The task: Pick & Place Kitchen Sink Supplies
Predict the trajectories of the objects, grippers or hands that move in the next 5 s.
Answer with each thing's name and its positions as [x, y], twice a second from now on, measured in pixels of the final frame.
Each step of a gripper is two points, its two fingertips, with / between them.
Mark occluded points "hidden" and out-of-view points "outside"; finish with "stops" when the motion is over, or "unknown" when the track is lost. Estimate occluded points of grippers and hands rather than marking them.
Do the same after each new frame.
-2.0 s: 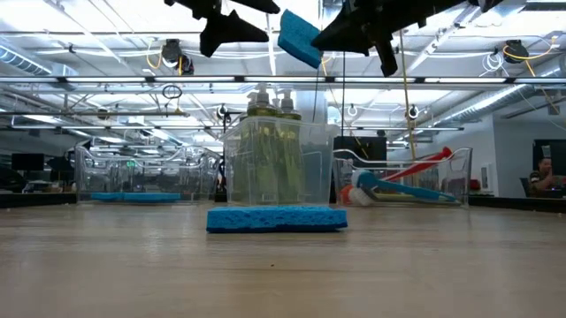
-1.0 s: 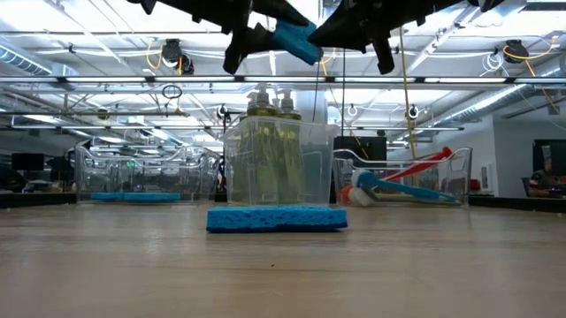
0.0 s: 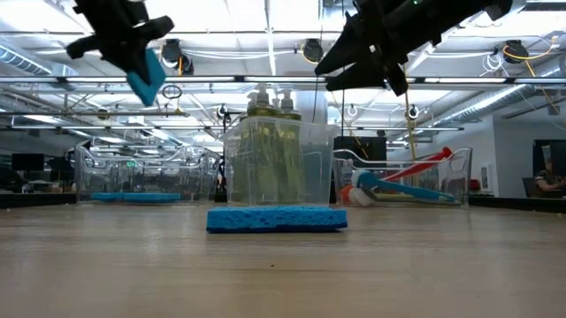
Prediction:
blue sponge: [146, 78] [164, 112] [178, 144] [181, 165] [183, 179] [183, 189] stops
blue sponge: [277, 219] [277, 219] [277, 219] [277, 219] [277, 219] [277, 219] [277, 219] [277, 219] [276, 219] [271, 218] [257, 213]
robot's left gripper: [152, 85]/[153, 85] [173, 126]/[174, 126] [180, 154]/[181, 153] [184, 172]/[184, 172] [185, 180]/[190, 177] [171, 174]/[187, 165] [167, 107]/[180, 87] [160, 57]/[163, 28] [159, 55]/[159, 23] [156, 58]/[156, 26] [155, 60]/[156, 28]
robot's right gripper: [318, 75]/[329, 88] [318, 75]/[328, 87] [319, 78]/[328, 88] [318, 77]/[327, 88] [317, 78]/[327, 88] [315, 67]/[320, 82] [328, 59]/[325, 77] [319, 66]/[314, 81] [321, 151]/[313, 159] [320, 201]/[311, 204] [315, 230]/[312, 230]

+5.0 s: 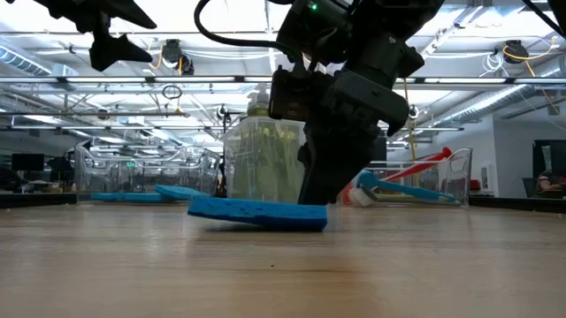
blue sponge: [257, 213] [254, 136] [270, 39] [277, 0] [276, 0] [269, 3] [264, 5] [248, 19] [206, 55] [181, 96] [181, 138]
robot's left gripper: [155, 60]/[156, 28] [155, 60]/[156, 29] [168, 43]/[166, 7] [229, 10]/outside [251, 16]/outside [251, 10]/outside outside outside [203, 33]/[204, 33] [181, 90]/[181, 89] [182, 137]/[182, 137]
robot's right gripper: [315, 230]/[312, 230] [298, 154]/[298, 154] [280, 22]/[280, 22] outside [291, 5]/[291, 5] [285, 6]/[285, 6] [277, 17]/[277, 17] [276, 17]/[276, 17] [281, 24]/[291, 28] [326, 12]/[332, 16] [370, 6]/[373, 13]

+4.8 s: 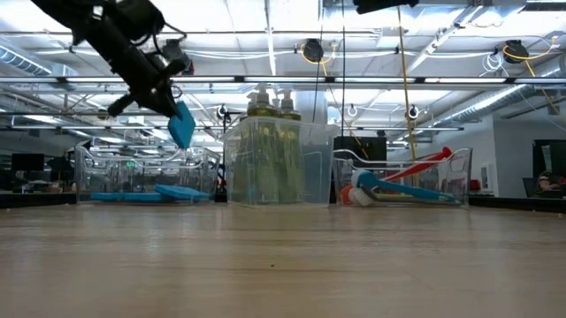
blue sponge: [181, 125] [180, 158] [178, 165] [176, 171] [166, 178] [160, 181] stops
robot's left gripper: [181, 119]/[182, 119] [181, 152]/[181, 152] [178, 162]/[179, 162] [175, 168]/[181, 165] [170, 164]/[187, 153] [161, 134]/[178, 121] [175, 61]/[180, 43] [170, 10]/outside [169, 10]/outside [151, 25]/[143, 3] [149, 46]/[140, 26]
robot's right gripper: [355, 6]/[359, 12] [390, 12]/[393, 21] [394, 15]/[396, 24] [394, 15]/[396, 24] [392, 9]/[394, 19] [392, 9]/[394, 19] [394, 8]/[396, 17] [418, 8]/[421, 19] [439, 34]/[441, 46] [467, 32]/[462, 47] [462, 64]/[457, 78]

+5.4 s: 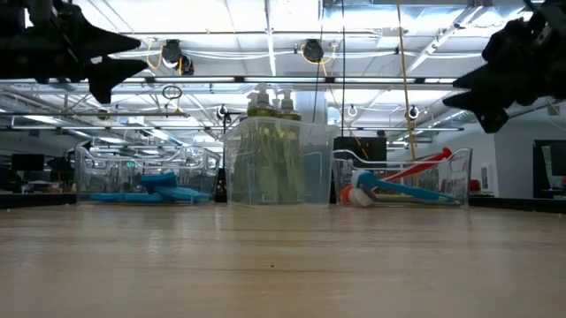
robot's left gripper: [148, 62]/[139, 42] [147, 91]/[139, 74] [145, 99]/[139, 80] stops
robot's right gripper: [455, 84]/[448, 99] [447, 100]/[440, 114] [444, 68]/[436, 84] stops

